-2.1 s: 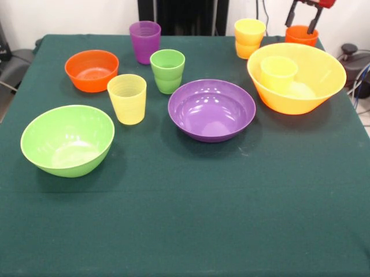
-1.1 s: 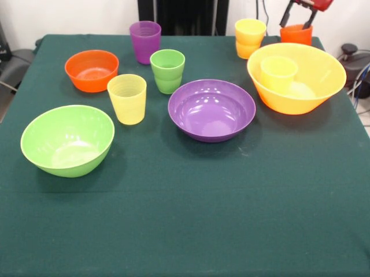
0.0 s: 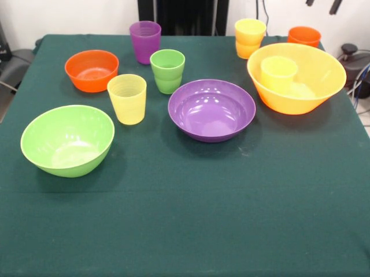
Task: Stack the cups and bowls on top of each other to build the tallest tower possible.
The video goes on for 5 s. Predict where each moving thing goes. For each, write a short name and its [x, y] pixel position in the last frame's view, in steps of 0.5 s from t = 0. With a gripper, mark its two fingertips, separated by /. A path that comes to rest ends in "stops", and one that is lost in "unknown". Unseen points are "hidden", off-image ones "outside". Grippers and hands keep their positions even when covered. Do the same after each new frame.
gripper: [332, 12]/[314, 6] [337, 10]/[319, 4] [330, 15]/[312, 8] [325, 27]/[307, 20] [322, 36]/[303, 30] [317, 38]/[300, 32] [324, 36]/[307, 30] [321, 38]/[304, 32] [321, 43]/[304, 37] [327, 47]/[310, 41] [329, 47]/[312, 41]

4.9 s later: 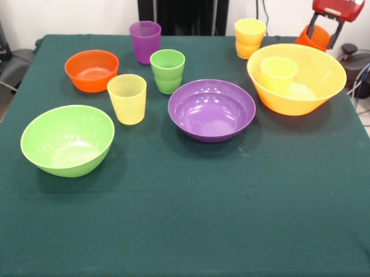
orange cup: [310, 43] [305, 43] [301, 43] [301, 43] [301, 43] [300, 43] [299, 42] [298, 41] [299, 40] [291, 38] [288, 38]
gripper: [328, 47]/[312, 41] [330, 40]/[313, 34] [328, 25]/[310, 20] [328, 25]/[310, 20] [321, 33]/[304, 27] [314, 39]/[298, 33] [311, 44]/[295, 38] [310, 44]/[295, 38] [314, 43]/[298, 37] [304, 42]/[304, 42] [301, 44]/[301, 44]

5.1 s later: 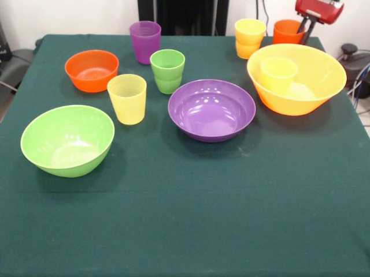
orange cup: [287, 38] [295, 25] [304, 3] hidden hidden [327, 1] [331, 1] [329, 1] [318, 2] [316, 6] [316, 13]
gripper: [300, 44]/[300, 44] [308, 33]/[308, 33] outside outside outside outside outside outside outside [337, 1]/[337, 1] [335, 12]/[335, 12]

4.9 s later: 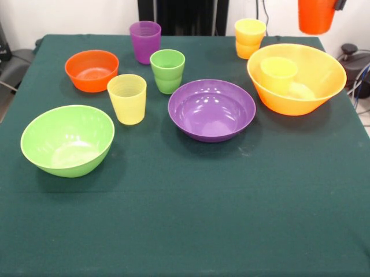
orange cup: [317, 9] [309, 26] [304, 32] [300, 35] [295, 38] [297, 39] [302, 38] [305, 38] [308, 40] [310, 43] [312, 44]
gripper: [337, 9]/[337, 9] [327, 29]/[327, 29] [321, 36]/[321, 36] [317, 39]/[317, 39] [312, 43]/[312, 43] [313, 43]/[313, 43] [319, 42]/[319, 42] [322, 42]/[322, 42] [324, 45]/[324, 45] [328, 49]/[328, 49] [329, 49]/[329, 49]

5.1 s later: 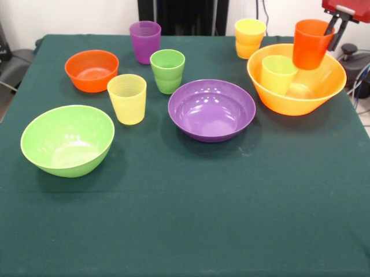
orange cup: [312, 44] [317, 42] [323, 38] [322, 39] [316, 43] [311, 46] [312, 47] [310, 48] [304, 54] [304, 63] [305, 76]
gripper: [329, 49]/[329, 49] [333, 46]/[333, 46] [342, 40]/[342, 40] [342, 41]/[342, 41] [332, 47]/[332, 47] [327, 52]/[327, 52] [328, 52]/[328, 52] [327, 52]/[327, 52] [319, 60]/[319, 60] [318, 64]/[318, 64] [329, 69]/[311, 61]

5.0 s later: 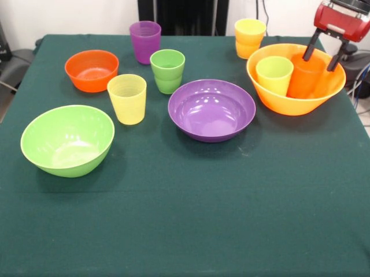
gripper: [329, 69]/[311, 61] [329, 70]/[311, 61] [338, 65]/[319, 57] outside/[354, 27] outside outside [313, 11]/[294, 6] [292, 21]/[274, 16] [286, 23]/[268, 19] [279, 31]/[261, 26] [274, 42]/[257, 38]

